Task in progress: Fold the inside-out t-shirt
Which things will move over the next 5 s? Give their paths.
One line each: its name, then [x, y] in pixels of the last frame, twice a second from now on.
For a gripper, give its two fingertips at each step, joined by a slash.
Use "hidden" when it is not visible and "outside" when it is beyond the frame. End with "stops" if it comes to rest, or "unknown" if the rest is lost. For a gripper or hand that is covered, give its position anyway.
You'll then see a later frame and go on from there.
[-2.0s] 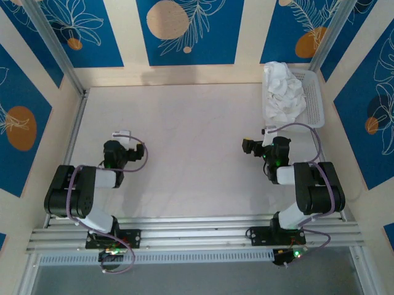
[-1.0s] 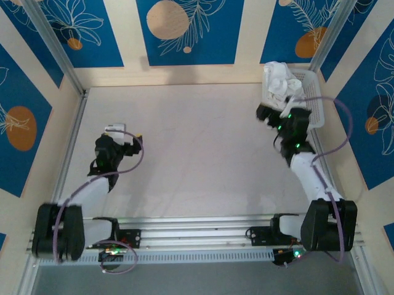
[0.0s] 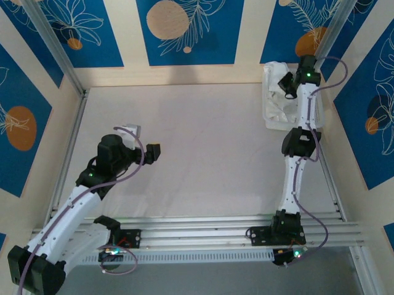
white t-shirt: [284, 93] [287, 87] [249, 122] [214, 155] [214, 155] [216, 156] [221, 159] [231, 166] [234, 169] [227, 169] [216, 171]
robot's left gripper: [137, 140]/[158, 144] [136, 139]/[157, 144] [138, 139]/[158, 143] [137, 141]/[158, 144] [182, 150]/[194, 151] [195, 149]/[204, 149] [175, 126]/[175, 126] [183, 127]/[190, 128] [209, 132]/[219, 133] [215, 145]/[217, 145] [182, 129]/[182, 129]
robot's right gripper: [283, 87]/[283, 87] [288, 36]/[288, 36] [251, 15]/[251, 15] [219, 75]/[234, 77] [253, 132]/[269, 136] [228, 169]/[230, 170] [241, 142]/[242, 142] [239, 150]/[247, 153] [246, 170]/[262, 180] [250, 174]/[253, 176] [259, 154]/[259, 154]

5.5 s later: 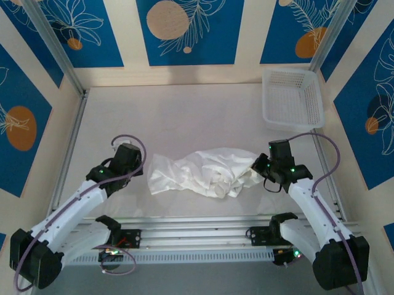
white t-shirt: [206, 172] [206, 172] [207, 171] [211, 161] [204, 136] [204, 137] [194, 109] [188, 144] [198, 146] [193, 139] [193, 139]
robot's left gripper: [128, 163]/[137, 162] [175, 159]/[185, 164] [182, 170]/[189, 172] [169, 141]/[169, 141] [103, 106]/[103, 106] [121, 68]/[121, 68] [95, 84]/[95, 84] [98, 75]/[98, 75] [146, 65]/[154, 66] [143, 84]/[161, 86] [185, 164]/[194, 188]
robot's right gripper: [257, 164]/[257, 165] [254, 161]/[254, 162] [252, 161]/[252, 162] [255, 144]/[255, 145] [278, 112]/[278, 112] [264, 81]/[264, 81] [276, 105]/[276, 105] [276, 102]/[277, 102] [236, 93]/[246, 98] [243, 107]/[256, 113] [235, 187]/[246, 193]

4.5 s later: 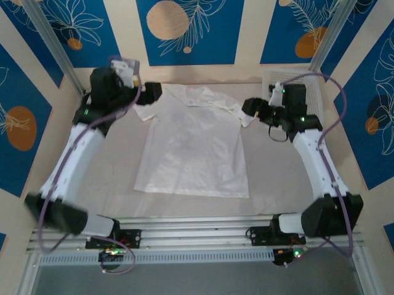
robot's left gripper: [142, 83]/[160, 85] [184, 164]/[194, 188] [188, 175]/[194, 200] [190, 173]/[196, 198] [204, 174]/[210, 197] [204, 167]/[212, 180] [193, 165]/[198, 175] [187, 162]/[187, 162] [187, 151]/[187, 151] [194, 139]/[194, 139] [200, 126]/[200, 126]
robot's right gripper: [243, 106]/[256, 112] [235, 186]/[246, 192] [237, 192]/[246, 198] [240, 190]/[240, 190] [237, 177]/[237, 177] [239, 175]/[239, 175] [247, 172]/[247, 172] [250, 167]/[253, 171] [195, 177]/[195, 177] [193, 153]/[193, 153] [204, 138]/[204, 138]

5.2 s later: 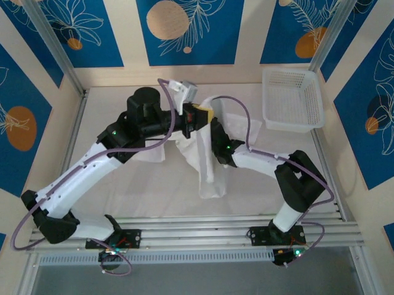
white t-shirt: [200, 139] [198, 146] [204, 144] [206, 140] [203, 145] [206, 151] [217, 152] [223, 151] [217, 149] [211, 146] [207, 155]
robot's left gripper: [213, 113]/[213, 113] [235, 105]/[235, 105] [277, 116]/[277, 116] [279, 129]/[279, 129] [249, 113]/[249, 113] [154, 115]/[154, 115] [150, 136]/[163, 132] [195, 133]/[206, 141] [193, 154]/[193, 154] [161, 154]/[178, 158] [202, 137]/[213, 145]
robot's right gripper: [200, 131]/[200, 131] [183, 136]/[183, 136] [168, 149]/[180, 147] [162, 153]/[179, 148] [179, 159]/[179, 159] [195, 157]/[195, 157] [208, 132]/[208, 132] [212, 129]/[212, 129] [227, 112]/[227, 112] [233, 112]/[233, 112] [210, 126]/[210, 126]

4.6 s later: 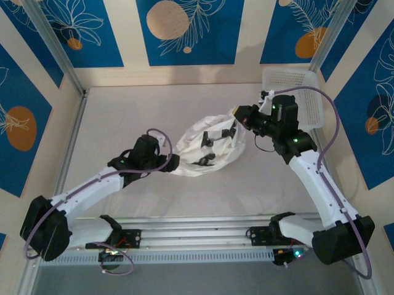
white t-shirt: [211, 146] [207, 156] [196, 148] [184, 138] [194, 164] [200, 174] [198, 172] [195, 170] [193, 171] [194, 169] [195, 168]
robot's left gripper: [160, 155]/[176, 159] [201, 137]/[213, 146] [198, 130]/[198, 130] [178, 93]/[178, 93] [199, 187]/[203, 207] [179, 160]/[193, 168] [191, 179]/[191, 179] [194, 152]/[194, 152] [203, 139]/[203, 139] [177, 143]/[190, 149] [184, 159]/[196, 169]
robot's right gripper: [234, 111]/[234, 111] [210, 126]/[210, 126] [213, 146]/[225, 148] [234, 155]/[242, 158] [242, 137]/[252, 141] [207, 170]/[218, 171] [214, 158]/[214, 158] [228, 154]/[235, 155] [194, 170]/[204, 165] [204, 154]/[204, 154] [202, 157]/[202, 157]

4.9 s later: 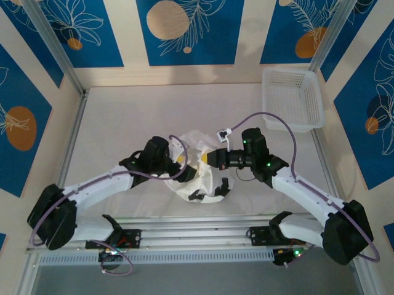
robot's left gripper: [182, 159]/[195, 170] [197, 143]/[197, 143] [196, 150]/[196, 150] [192, 150]/[192, 150] [171, 145]/[181, 147] [180, 164]/[191, 162] [179, 167]/[181, 166] [177, 142]/[188, 151] [193, 154]/[196, 157] [196, 148]/[196, 148] [195, 155]/[195, 155]
robot's right gripper: [202, 158]/[202, 158] [221, 150]/[223, 150] [212, 159]/[219, 155] [203, 156]/[203, 156] [199, 155]/[199, 155] [200, 152]/[200, 152] [214, 140]/[214, 140] [208, 148]/[208, 148] [205, 149]/[205, 149] [221, 151]/[225, 153] [210, 161]/[217, 168]

